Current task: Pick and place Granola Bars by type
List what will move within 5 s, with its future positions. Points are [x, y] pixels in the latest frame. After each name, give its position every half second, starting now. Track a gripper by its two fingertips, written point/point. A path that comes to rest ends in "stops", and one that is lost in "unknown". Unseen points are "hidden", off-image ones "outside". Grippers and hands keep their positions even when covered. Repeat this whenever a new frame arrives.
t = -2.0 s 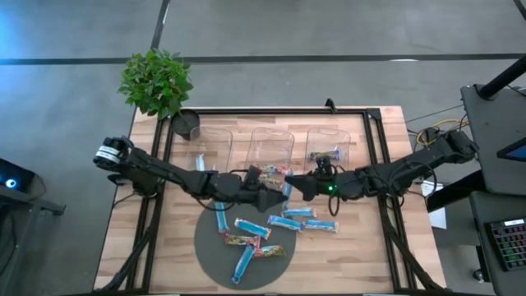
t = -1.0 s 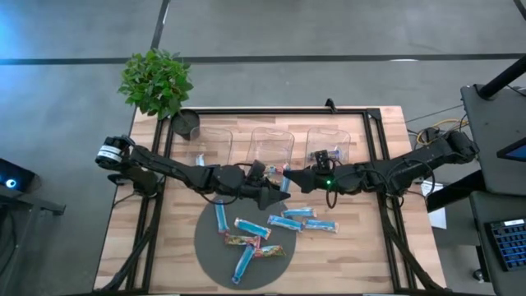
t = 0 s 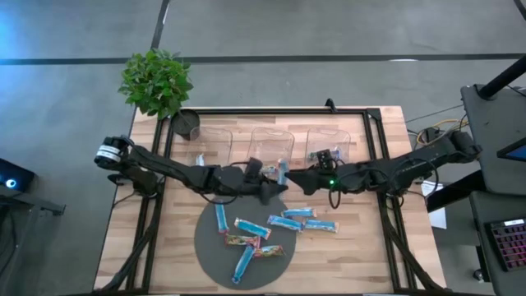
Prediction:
blue granola bar: [282, 176] [219, 160] hidden hidden hidden hidden [210, 175] stops
robot's left gripper: [284, 182]/[286, 184] [221, 164]/[226, 165] [201, 162]/[207, 164] [200, 166]/[207, 168] [227, 190]/[232, 195] [227, 200]/[231, 205] stops
robot's right gripper: [285, 174]/[289, 171] [305, 165]/[311, 163] [299, 176]/[306, 174] [299, 177]/[306, 175] [310, 211]/[314, 203] [323, 241]/[326, 228] [330, 235]/[332, 222] [327, 235]/[328, 222] [326, 229]/[327, 216] [324, 233]/[325, 223] [324, 235]/[324, 231]

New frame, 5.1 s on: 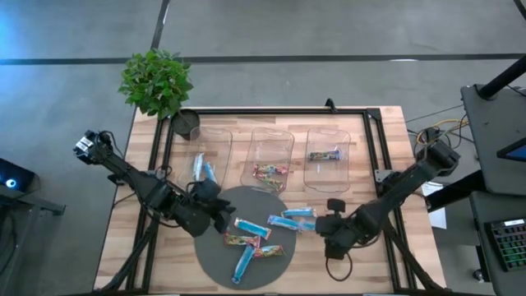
blue granola bar: [315, 227] [285, 206] [282, 203] [279, 201] [277, 200] [268, 192] [229, 172] [203, 170] [214, 176] [220, 174] [222, 174]
robot's left gripper: [231, 203]/[236, 207] [256, 197]/[260, 200] [263, 192]/[267, 193] [270, 198]/[274, 200] [272, 201]/[275, 203] [271, 200]/[273, 201] [230, 168]/[232, 169] [194, 161]/[197, 162] [193, 165]/[202, 168] [220, 198]/[226, 205] [222, 207]/[228, 214]
robot's right gripper: [320, 231]/[321, 227] [290, 209]/[291, 205] [281, 206]/[282, 202] [281, 205]/[282, 201] [281, 203]/[282, 199] [283, 207]/[285, 199] [303, 207]/[307, 194] [302, 198]/[308, 186] [302, 198]/[307, 186] [308, 220]/[309, 207] [305, 224]/[305, 212]

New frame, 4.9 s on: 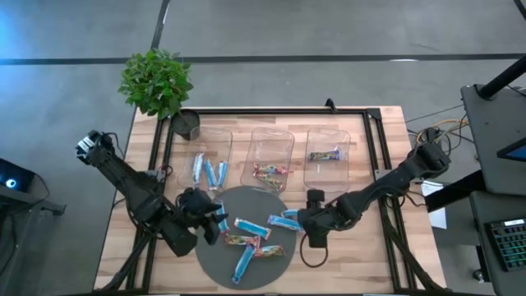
blue granola bar: [298, 212] [298, 212] [298, 212] [298, 212] [298, 212] [298, 212] [298, 211] [285, 212] [275, 210] [271, 206] [269, 202]
robot's left gripper: [222, 207]/[228, 214] [222, 205]/[228, 212] [222, 204]/[228, 212] [222, 204]/[228, 212] [222, 205]/[228, 212] [223, 204]/[228, 211] [223, 204]/[228, 212] [225, 200]/[231, 204] [240, 193]/[247, 194] [253, 197]/[259, 197] [257, 196]/[262, 196]
robot's right gripper: [303, 226]/[303, 214] [306, 218]/[307, 206] [304, 218]/[304, 206] [306, 220]/[308, 208] [307, 217]/[309, 206] [306, 219]/[308, 209] [307, 217]/[308, 212] [295, 216]/[295, 213] [283, 214]/[283, 210] [281, 206]/[281, 202] [278, 205]/[279, 201]

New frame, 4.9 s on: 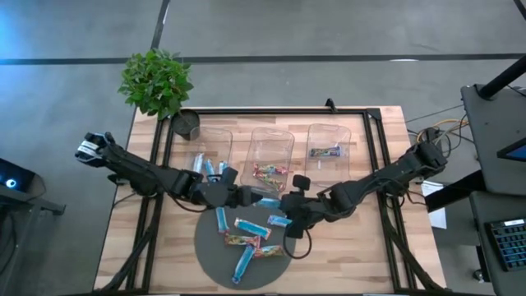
blue granola bar: [270, 203] [266, 197] [266, 196] [260, 190] [238, 176] [207, 166] stops
robot's left gripper: [257, 196]/[262, 196] [258, 198]/[263, 198] [260, 193]/[262, 193] [255, 194]/[258, 194] [218, 158]/[221, 159] [196, 159]/[200, 160] [194, 157]/[202, 160] [217, 175]/[225, 179] [229, 211]/[234, 218] stops
robot's right gripper: [279, 206]/[280, 202] [274, 202]/[275, 198] [273, 202]/[274, 198] [274, 202]/[276, 195] [287, 194]/[292, 183] [289, 193]/[294, 183] [289, 193]/[295, 183] [292, 205]/[296, 195] [304, 230]/[305, 219] [298, 239]/[299, 228] [294, 230]/[296, 220]

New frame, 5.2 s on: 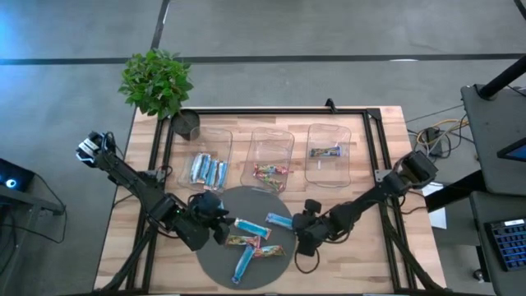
blue granola bar: [283, 222] [283, 221] [282, 221] [296, 196] [311, 170] [330, 160] [332, 169] stops
robot's left gripper: [229, 213]/[235, 219] [229, 213]/[235, 219] [229, 213]/[235, 219] [229, 213]/[235, 219] [230, 210]/[236, 216] [231, 207]/[236, 213] [230, 205]/[236, 211] [210, 214]/[218, 216] [217, 222]/[225, 221] [218, 219]/[227, 218] [214, 221]/[221, 221]
robot's right gripper: [295, 233]/[297, 222] [291, 234]/[295, 216] [289, 231]/[294, 215] [292, 226]/[294, 219] [298, 195]/[301, 192] [331, 170]/[336, 170] [328, 171]/[338, 170] [322, 169]/[334, 166] stops

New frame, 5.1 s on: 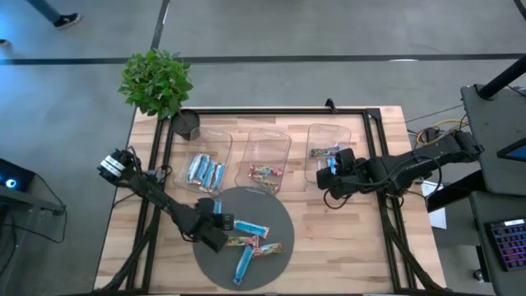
blue and multicoloured granola bar: [217, 215] [239, 201] [257, 171] hidden [252, 155] stops
multicoloured granola bar: [267, 249] [267, 249] [267, 249] [267, 249] [267, 249] [267, 249] [267, 249] [266, 248] [266, 248] [265, 247] [254, 213]
robot's left gripper: [214, 222]/[220, 222] [240, 220]/[243, 220] [259, 157]/[263, 159] [260, 167]/[267, 172] [243, 230]/[247, 240] [231, 251]/[237, 259] [224, 255]/[229, 261] [216, 259]/[220, 267] [207, 248]/[209, 257] stops
robot's right gripper: [322, 170]/[334, 166] [322, 170]/[334, 166] [321, 174]/[332, 170] [321, 178]/[332, 174] [301, 203]/[306, 191] [291, 238]/[291, 224] [282, 255]/[280, 241] [273, 254]/[272, 240] [277, 254]/[277, 241] [276, 251]/[276, 245] [257, 225]/[261, 221]

